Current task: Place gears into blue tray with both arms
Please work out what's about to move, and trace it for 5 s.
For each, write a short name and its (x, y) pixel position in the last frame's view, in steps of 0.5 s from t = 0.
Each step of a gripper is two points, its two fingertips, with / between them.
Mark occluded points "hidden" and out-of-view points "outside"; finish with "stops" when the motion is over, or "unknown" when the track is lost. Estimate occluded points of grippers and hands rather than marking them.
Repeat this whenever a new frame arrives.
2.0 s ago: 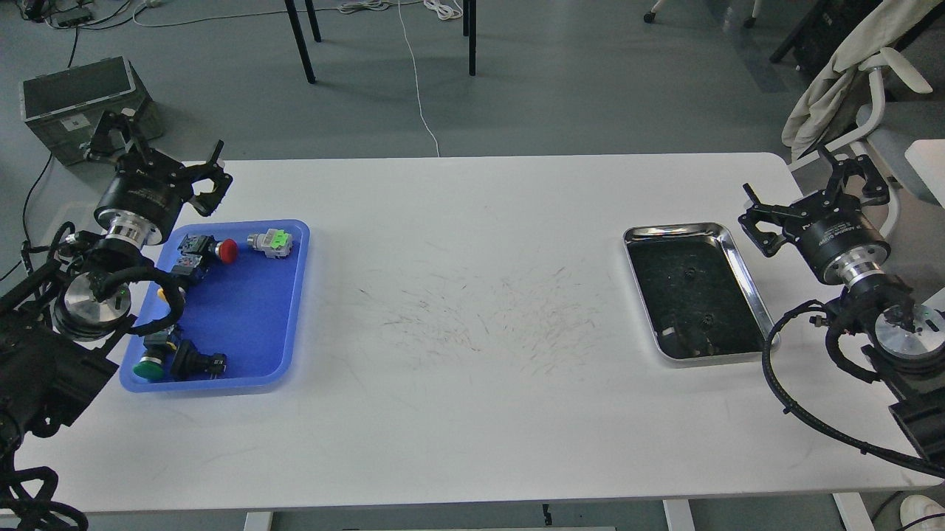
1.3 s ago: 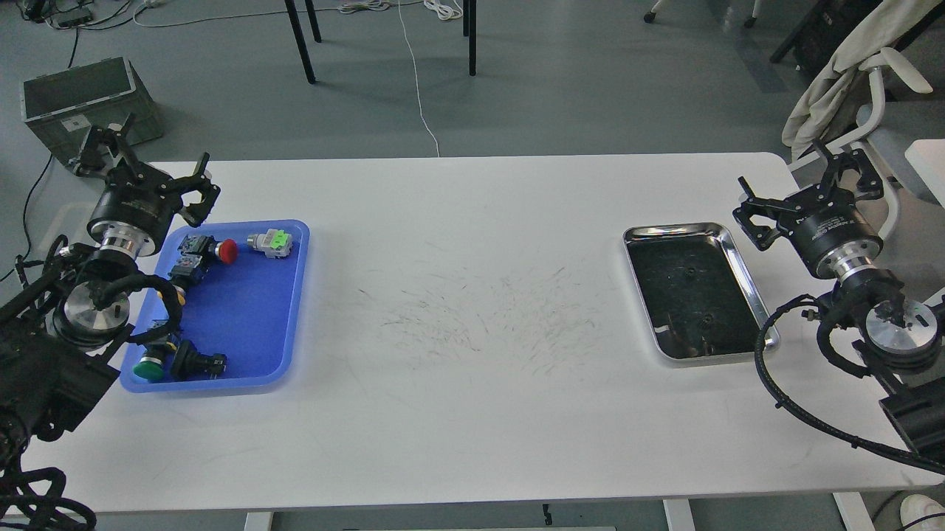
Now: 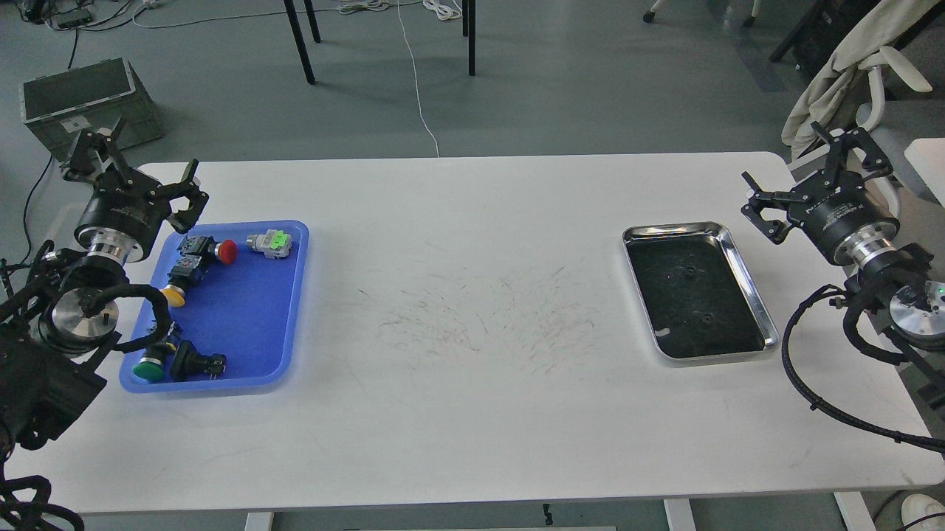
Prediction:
robot's left gripper: (127, 125)/(193, 161) (126, 124)/(192, 161) (110, 120)/(178, 158) (113, 127)/(180, 167) (113, 131)/(180, 170) (113, 134)/(179, 173) (112, 134)/(178, 173) (110, 134)/(177, 173) (110, 133)/(177, 172) (109, 132)/(175, 172) (101, 132)/(168, 171)
robot's right gripper: (811, 120)/(750, 169) (730, 141)/(737, 202) (723, 232)/(776, 251) (679, 256)/(734, 262) (667, 270)/(717, 272) (675, 272)/(709, 273) (699, 281)/(700, 281) (700, 244)/(701, 244) (673, 119)/(674, 120) (485, 169)/(486, 170) (446, 219)/(447, 219)

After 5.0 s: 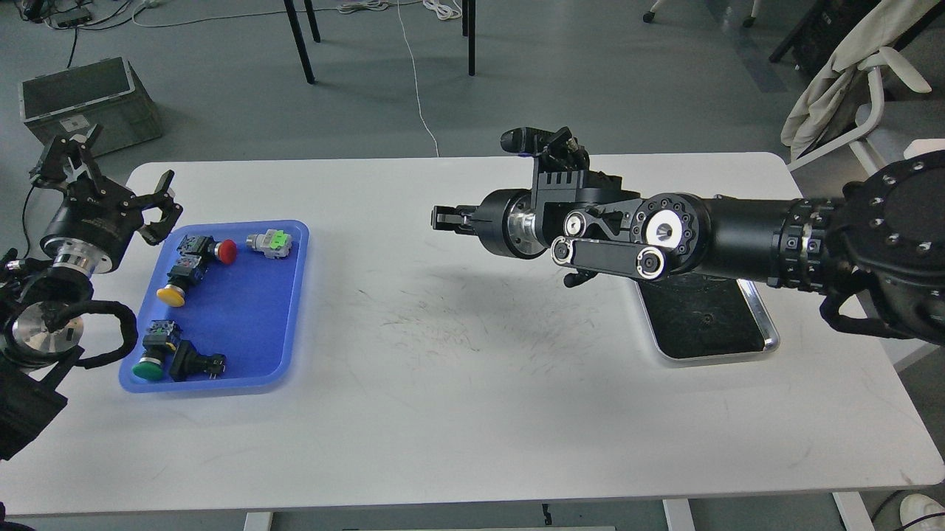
robot's left gripper: (100, 131)/(167, 171) (100, 133)/(167, 173) (104, 135)/(170, 175) (104, 138)/(170, 177) (104, 141)/(170, 180) (106, 140)/(172, 179) (106, 129)/(168, 173) (150, 43)/(194, 108) (338, 142)/(320, 178) (449, 269)/(405, 239) (483, 326)/(442, 291)
robot's right gripper: (447, 219)/(448, 219) (456, 264)/(457, 265) (459, 289)/(461, 289) (455, 305)/(459, 305) (447, 310)/(467, 312) (434, 303)/(481, 310) (421, 190)/(463, 219) (574, 76)/(562, 138) (775, 119)/(717, 166) (819, 155)/(756, 194) (816, 167)/(755, 205)

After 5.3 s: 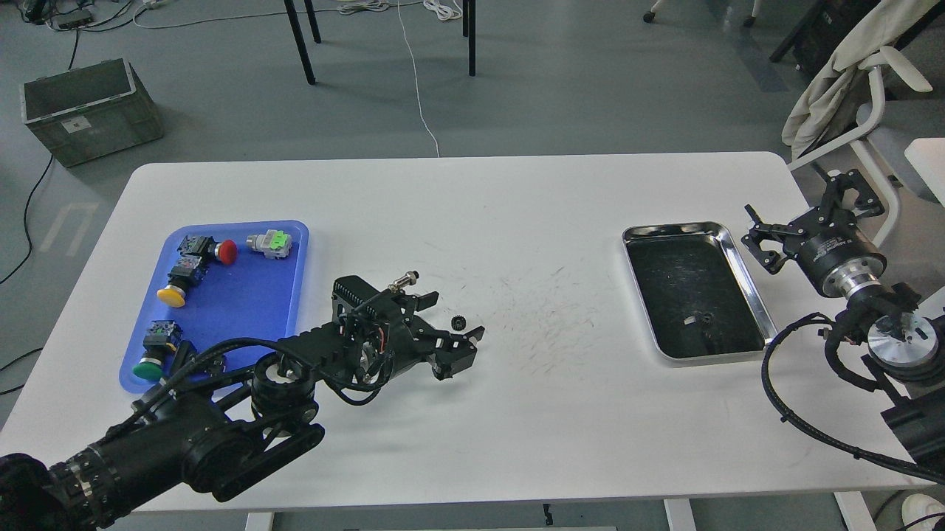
small black gear: (459, 323) (459, 323) (459, 323) hidden hidden hidden hidden (230, 301) stops
robot's left gripper: (484, 335)/(443, 305) (479, 337)/(459, 323) (468, 326)/(467, 325) (343, 231)/(342, 230) (235, 272)/(233, 272) (243, 286)/(220, 285) (253, 260)/(201, 260) (189, 86)/(169, 132) (180, 65)/(223, 122) (210, 95)/(257, 147) (215, 109)/(259, 160)
robot's right gripper: (816, 168)/(755, 206) (804, 176)/(745, 215) (802, 177)/(743, 216) (802, 167)/(743, 206) (797, 167)/(739, 207) (801, 167)/(742, 207) (799, 168)/(740, 208) (793, 148)/(734, 191) (773, 86)/(718, 141) (700, 137)/(730, 181) (697, 283)/(752, 282)

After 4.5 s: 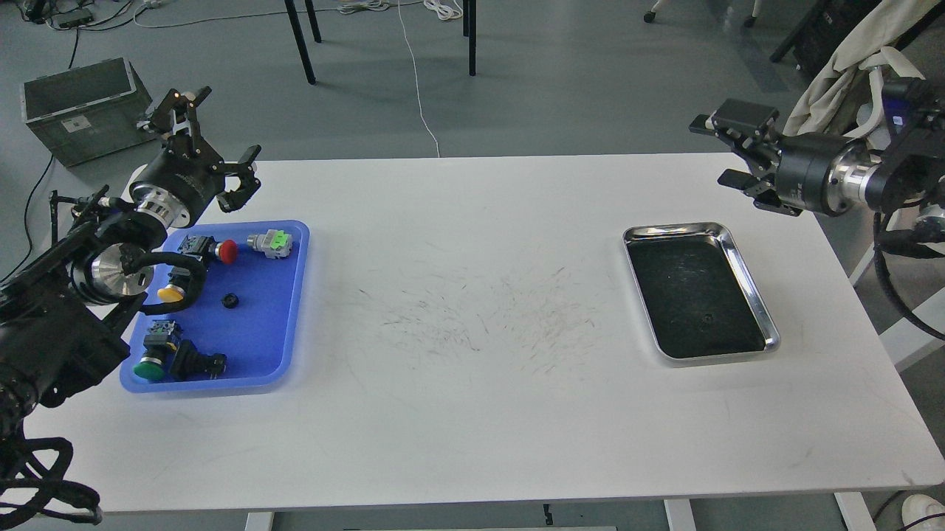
small black gear: (707, 319) (707, 319) hidden hidden hidden hidden hidden hidden hidden (424, 331) (424, 330)
robot's left gripper: (211, 98)/(258, 149) (216, 110)/(259, 161) (213, 121)/(256, 172) (214, 122)/(256, 172) (215, 122)/(256, 173) (216, 117)/(258, 169) (215, 116)/(257, 167) (222, 117)/(263, 168) (225, 118)/(266, 169) (225, 118)/(267, 169) (218, 117)/(258, 169)
robot's right gripper: (701, 158)/(740, 194) (697, 285)/(751, 284) (684, 315)/(730, 312) (700, 323)/(713, 321) (708, 324)/(709, 324) (643, 185)/(644, 185) (415, 267)/(416, 267) (467, 299)/(468, 298) (437, 326)/(439, 325) (419, 337)/(452, 321) (434, 181)/(473, 191)

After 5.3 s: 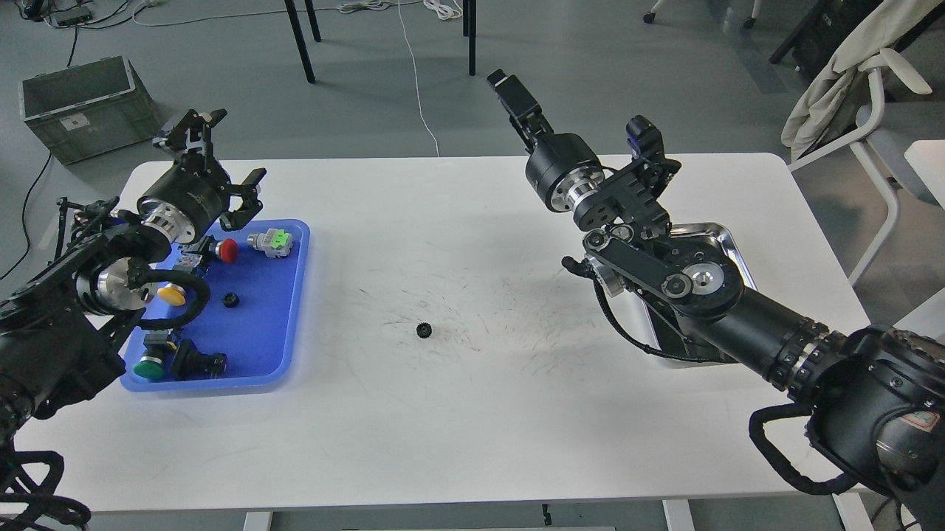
small black gear: (424, 330) (424, 330) (424, 330) hidden (424, 330) (414, 317) (396, 291) hidden hidden hidden (242, 327)
robot's left gripper: (226, 111)/(263, 165) (286, 97)/(284, 152) (424, 273)/(382, 260) (456, 329)/(416, 293) (450, 331)/(420, 307) (428, 331)/(425, 328) (360, 206)/(358, 204) (211, 242)/(208, 241) (225, 314)/(222, 312) (251, 323)/(236, 316) (268, 314)/(218, 292)
robot's right gripper: (517, 65)/(531, 113) (789, 80)/(740, 132) (818, 141)/(760, 183) (793, 138)/(734, 179) stops

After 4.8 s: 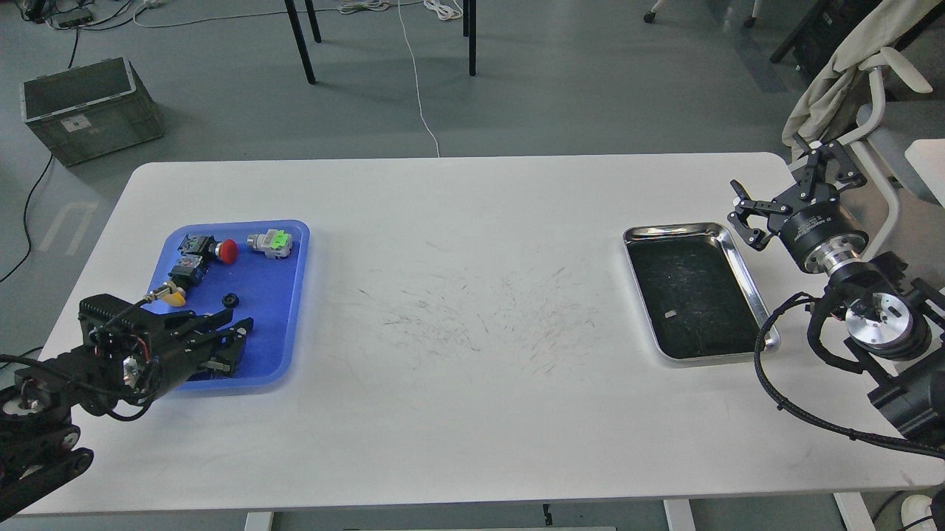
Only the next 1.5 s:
robot's left gripper: (264, 330)/(217, 309) (252, 155)/(197, 148) (187, 14)/(192, 76) (231, 106)/(270, 157)
robot's right gripper: (799, 139)/(741, 181) (798, 122)/(737, 166) (800, 85)/(736, 131) (771, 95)/(709, 137)

